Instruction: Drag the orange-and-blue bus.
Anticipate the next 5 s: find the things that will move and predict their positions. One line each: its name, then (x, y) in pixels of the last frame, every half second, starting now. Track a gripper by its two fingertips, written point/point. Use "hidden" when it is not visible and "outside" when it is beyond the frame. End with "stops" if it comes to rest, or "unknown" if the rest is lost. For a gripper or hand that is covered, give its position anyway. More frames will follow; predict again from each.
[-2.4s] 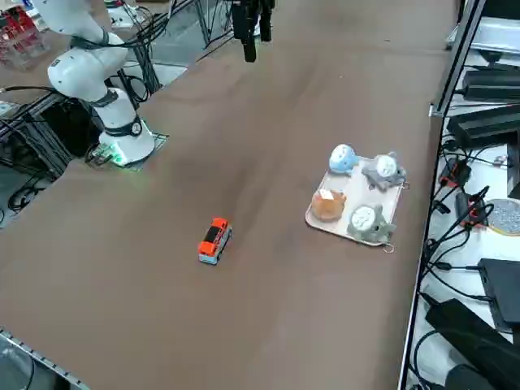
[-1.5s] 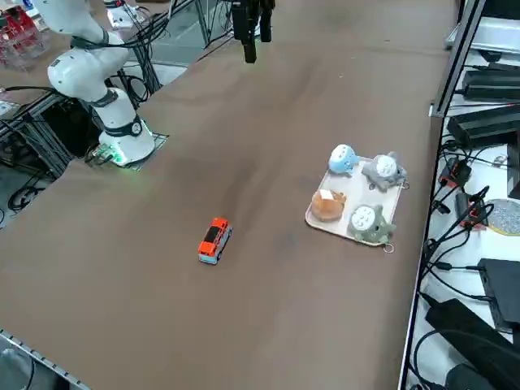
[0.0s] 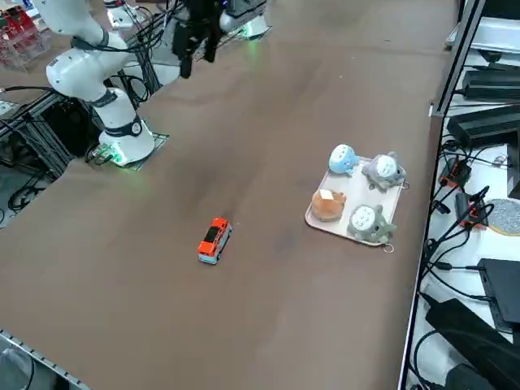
orange-and-blue toy bus: (215, 241) (215, 241) (215, 241) (215, 241) (215, 241) (215, 241) (215, 241) (215, 241) (223, 230) (240, 207) (257, 184)
gripper: (185, 76)/(210, 61) (153, 108)/(189, 97) (159, 177)/(199, 171) (186, 214)/(221, 218) (196, 228)/(227, 234) (198, 232)/(227, 238) (201, 236)/(225, 241) (205, 237)/(223, 241) (208, 233)/(226, 238) (230, 206)/(247, 211) (251, 180)/(267, 185)

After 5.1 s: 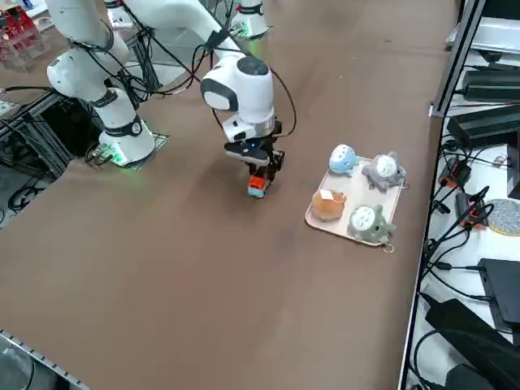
orange-and-blue toy bus: (262, 178) (270, 163) (276, 149) (279, 140) (283, 132) stops
gripper: (254, 176)/(270, 180) (264, 159)/(279, 164) (271, 146)/(285, 150) (274, 138)/(289, 141) (278, 130)/(292, 133) (278, 125)/(293, 128) (272, 120)/(294, 126) (268, 104)/(293, 109) (254, 78)/(282, 81) (238, 84)/(266, 80) (233, 96)/(256, 84)

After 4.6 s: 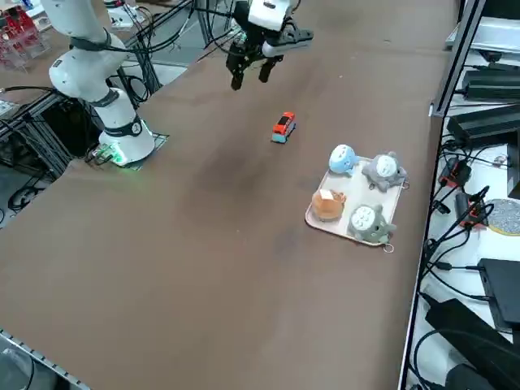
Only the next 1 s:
gripper: (236, 88)/(263, 81) (235, 96)/(256, 82) (240, 59)/(256, 41)

